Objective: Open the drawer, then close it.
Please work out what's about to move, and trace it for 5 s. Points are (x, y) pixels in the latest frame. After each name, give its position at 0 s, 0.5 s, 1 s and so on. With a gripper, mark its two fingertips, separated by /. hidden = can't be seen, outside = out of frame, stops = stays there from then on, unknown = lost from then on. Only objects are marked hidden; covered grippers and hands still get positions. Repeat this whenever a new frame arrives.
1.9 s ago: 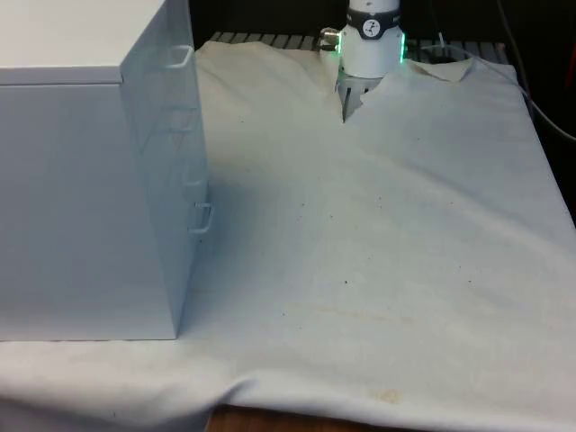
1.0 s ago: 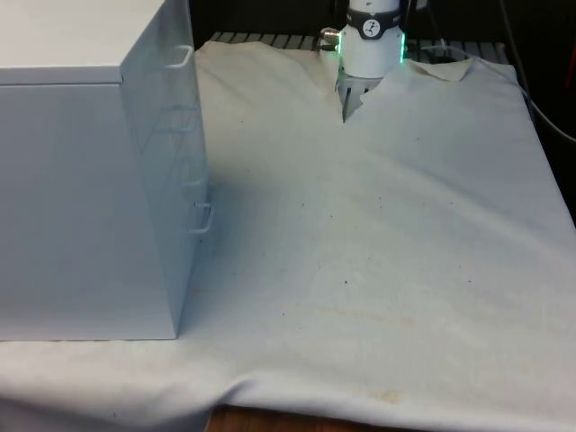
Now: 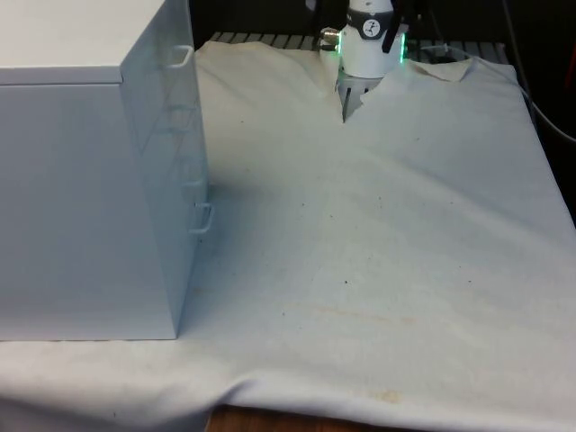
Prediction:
white metal drawer: (79, 74) (79, 74) (79, 74) (79, 74) (79, 74) (79, 74) (81, 73) (87, 71) (110, 68) (142, 66) (173, 68)
black robot gripper: (314, 32)/(385, 51) (291, 27)/(361, 50) (259, 26)/(329, 57) (218, 31)/(292, 67) (184, 38)/(257, 80) (168, 49)/(235, 90) (179, 63)/(207, 84) (190, 60)/(204, 74) (213, 56)/(222, 66) (245, 53)/(254, 63) (277, 53)/(286, 64)

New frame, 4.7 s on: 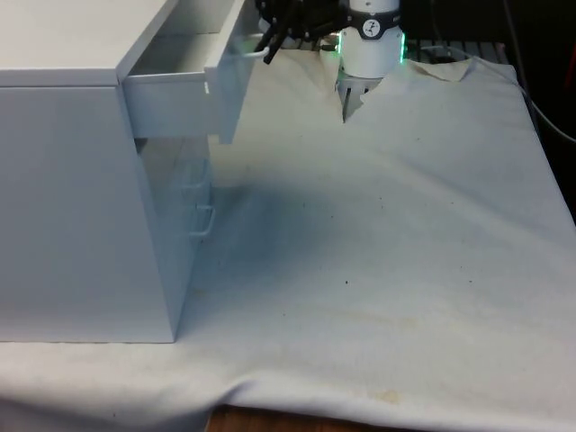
white metal drawer: (155, 66) (186, 69) (217, 72) (229, 83) (227, 99) (227, 105) (227, 105) (227, 105) (226, 106) (221, 102) (204, 91)
black robot gripper: (257, 52)/(266, 63) (289, 53)/(298, 64) (321, 54)/(330, 65) (331, 49)/(356, 72) (326, 40)/(377, 84) (342, 61)/(401, 113) (369, 99)/(405, 131) (373, 120)/(384, 131) (342, 118)/(346, 123) (312, 103)/(316, 108) (295, 82)/(300, 87)

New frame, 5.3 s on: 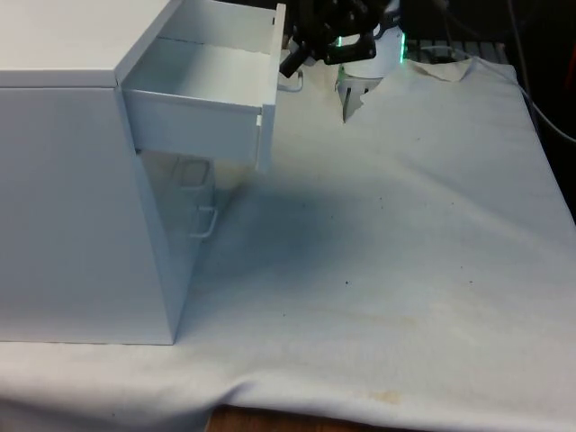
white metal drawer: (190, 85) (169, 82) (147, 80) (126, 77) (107, 77) (88, 77) (87, 77) (96, 77) (85, 76) stops
black robot gripper: (282, 70)/(287, 76) (261, 64)/(267, 70) (240, 58)/(246, 64) (220, 52)/(226, 58) (199, 51)/(205, 57) (178, 50)/(184, 55) (187, 54)/(194, 58) (197, 52)/(204, 57) (179, 42)/(186, 47) (189, 21)/(196, 27) (211, 21)/(227, 32)

